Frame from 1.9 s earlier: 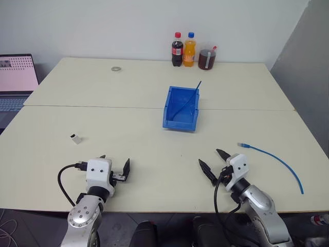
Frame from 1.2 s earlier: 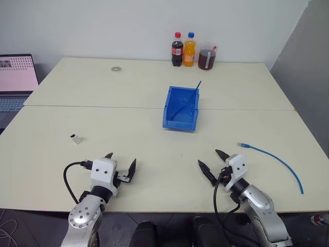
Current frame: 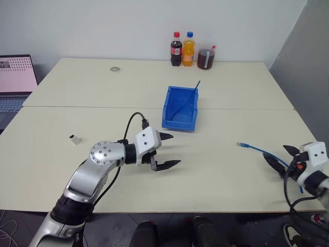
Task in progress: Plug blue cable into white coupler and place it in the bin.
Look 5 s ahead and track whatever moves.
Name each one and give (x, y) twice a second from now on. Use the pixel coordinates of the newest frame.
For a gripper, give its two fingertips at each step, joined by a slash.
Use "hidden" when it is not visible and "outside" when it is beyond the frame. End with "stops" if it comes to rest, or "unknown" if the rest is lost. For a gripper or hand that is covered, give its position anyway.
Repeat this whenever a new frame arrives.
blue ethernet cable: (278, 160) (278, 160) (270, 159) (231, 157) (192, 155) (183, 158) (180, 159) (180, 159) (182, 155) (198, 144) (217, 131)
left gripper: (174, 136)/(181, 161) (186, 139)/(190, 165) (180, 141)/(185, 166) (154, 148)/(161, 170) (127, 155)/(138, 174) (131, 155)/(141, 174) (138, 154)/(148, 173) (145, 159)/(150, 170) (148, 163)/(150, 167) (159, 154)/(161, 157) (173, 142)/(175, 146)
right gripper: (263, 152)/(283, 146) (272, 160)/(286, 153) (269, 164)/(273, 160) (232, 160)/(235, 157) (195, 157)/(196, 154) (187, 164)/(191, 153) (186, 169)/(193, 149) (187, 164)/(194, 143) (187, 166)/(194, 143) (184, 161)/(192, 141) (180, 153)/(190, 138)

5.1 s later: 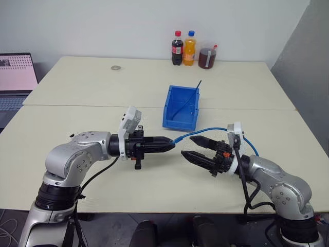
blue ethernet cable: (217, 130) (223, 123) (229, 118) (231, 117) (232, 117) (233, 117) (231, 117) stops
left gripper: (174, 141)/(175, 146) (175, 137)/(176, 142) (177, 133)/(178, 138) (176, 137)/(177, 144) (175, 140)/(177, 150) (170, 142)/(174, 157) (123, 142)/(138, 146) (76, 143)/(102, 136) (67, 143)/(90, 134) (67, 140)/(89, 131) (72, 140)/(82, 135)
right gripper: (181, 152)/(190, 137) (178, 144)/(184, 134) (176, 137)/(178, 132) (176, 136)/(179, 132) (177, 135)/(179, 131) (178, 134)/(179, 131) (179, 135)/(180, 132) stops

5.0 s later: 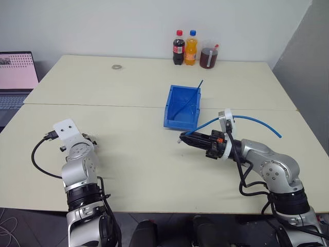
blue ethernet cable: (229, 117) (233, 124) (239, 132) (223, 135) (205, 136) (196, 140) (194, 137) (192, 138) (190, 139) (188, 139) (187, 137)
white coupler: hidden hidden (142, 139) (154, 152) (157, 164) stops
left gripper: (72, 140)/(82, 135) (104, 139)/(110, 139) (142, 136)/(147, 143) (155, 148)/(157, 157) (159, 160)/(159, 169) (158, 160)/(159, 169) stops
right gripper: (179, 137)/(181, 133) (183, 145)/(184, 141) (187, 154)/(189, 150) (175, 156)/(177, 152) (162, 156)/(164, 151) (159, 161)/(160, 156) (156, 159)/(157, 154) (155, 161)/(156, 155) stops

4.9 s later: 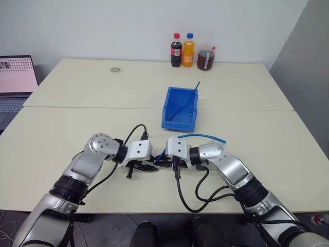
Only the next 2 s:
blue ethernet cable: (186, 137) (191, 133) (196, 129) (200, 107) (203, 84)
white coupler: (156, 166) (159, 162) (161, 158) (169, 135) (178, 113)
left gripper: (157, 161)/(159, 170) (150, 156)/(152, 171) (142, 151)/(146, 172) (147, 134)/(154, 155) (154, 118)/(164, 138)
right gripper: (153, 164)/(154, 158) (156, 158)/(157, 153) (159, 153)/(160, 148) (169, 124)/(171, 120) (181, 94)/(183, 91)

